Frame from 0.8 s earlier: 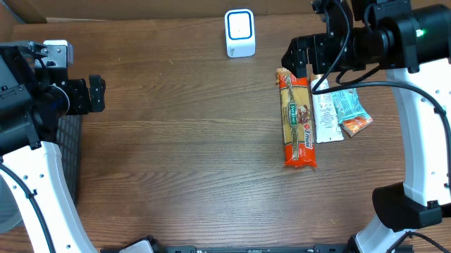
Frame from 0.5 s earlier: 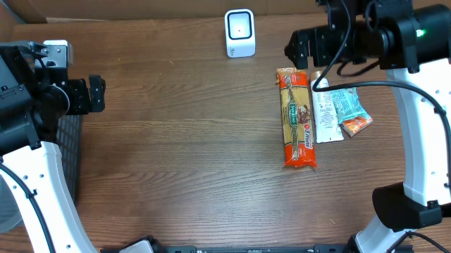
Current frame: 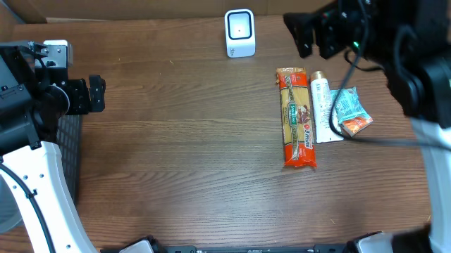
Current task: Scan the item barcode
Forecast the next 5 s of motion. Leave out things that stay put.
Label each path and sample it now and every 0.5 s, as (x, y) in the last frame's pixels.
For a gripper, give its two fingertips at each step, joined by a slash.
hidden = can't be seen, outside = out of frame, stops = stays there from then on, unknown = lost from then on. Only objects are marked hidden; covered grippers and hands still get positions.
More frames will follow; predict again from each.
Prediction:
left gripper: (38, 83)/(104, 82) (38, 83)/(104, 82) (38, 83)/(104, 82) (38, 83)/(104, 82) (38, 83)/(104, 82) (38, 83)/(104, 82) (47, 75)/(121, 74) (84, 101)/(147, 100) (117, 132)/(165, 131) (119, 138)/(166, 137) (121, 144)/(167, 142)
right gripper: (284, 15)/(337, 1) (309, 79)/(358, 54) (308, 117)/(352, 95) (308, 155)/(346, 136) stops

